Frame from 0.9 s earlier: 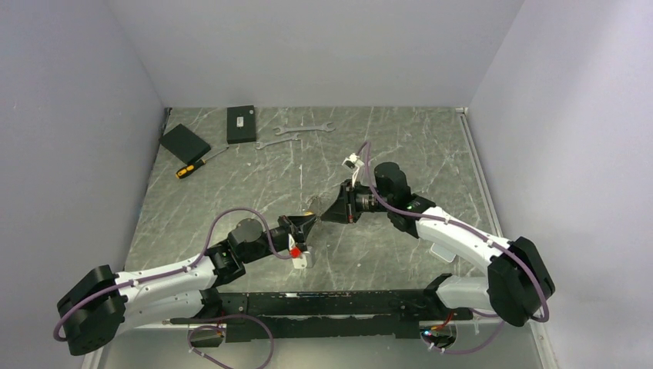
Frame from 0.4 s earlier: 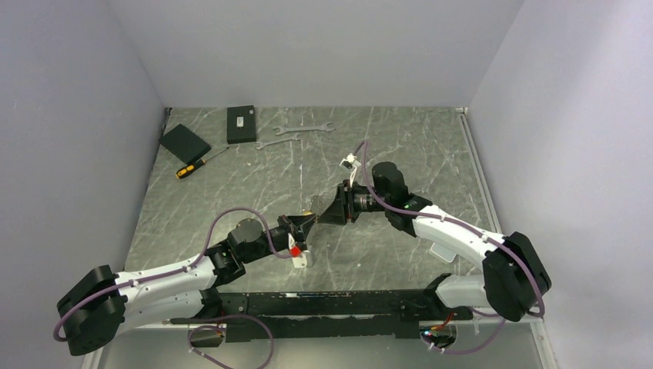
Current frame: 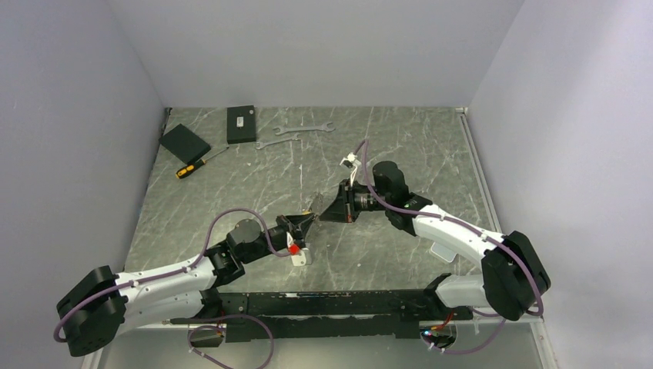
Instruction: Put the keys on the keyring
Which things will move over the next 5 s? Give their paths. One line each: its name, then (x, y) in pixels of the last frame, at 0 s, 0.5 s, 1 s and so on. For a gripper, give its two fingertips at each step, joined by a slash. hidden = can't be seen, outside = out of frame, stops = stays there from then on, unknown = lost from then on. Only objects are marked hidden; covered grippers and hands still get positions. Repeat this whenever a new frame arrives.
large metal keyring: (315, 209) (316, 209) (316, 208) (316, 208) (315, 217) (315, 221) (317, 232) (315, 230) (312, 217) (314, 227) (315, 231)
key with black tag: hidden hidden hidden hidden (310, 209) (311, 209) hidden hidden hidden (337, 232) (328, 248)
robot's left gripper: (316, 216)/(316, 216) (317, 216)/(317, 216) (317, 216)/(317, 216) (318, 218)/(318, 218) (317, 220)/(317, 220) (316, 218)/(317, 223) (311, 221)/(313, 225) (315, 219)/(316, 222) (314, 213)/(316, 218) (305, 208)/(308, 215) (299, 203)/(303, 211)

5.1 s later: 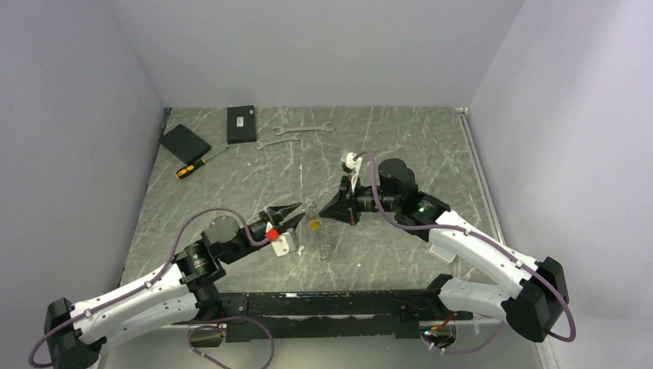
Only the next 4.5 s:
large metal keyring: (314, 230) (315, 236) (319, 246) (308, 225) (290, 182) (307, 189) (323, 204) (321, 207) stops
key with yellow tag: (314, 223) (316, 231) (317, 239) hidden hidden hidden hidden hidden (335, 221) (335, 221)
key with black tag: (324, 253) (307, 256) (322, 270) (303, 252) hidden (285, 211) hidden hidden (290, 215) (290, 215)
robot's left gripper: (302, 205)/(305, 212) (311, 213)/(313, 222) (317, 220)/(317, 220) (303, 204)/(303, 204) (267, 169)/(267, 169) (297, 179)/(297, 179) (322, 199)/(322, 199) (333, 203)/(335, 218) (287, 162)/(304, 184) (243, 160)/(273, 176)
robot's right gripper: (320, 213)/(320, 213) (320, 218)/(320, 218) (318, 221)/(318, 221) (315, 221)/(323, 203) (328, 196)/(347, 185) (347, 191)/(371, 186) (362, 184)/(388, 183) (367, 182)/(394, 182) (369, 174)/(399, 176) (355, 167)/(383, 167)

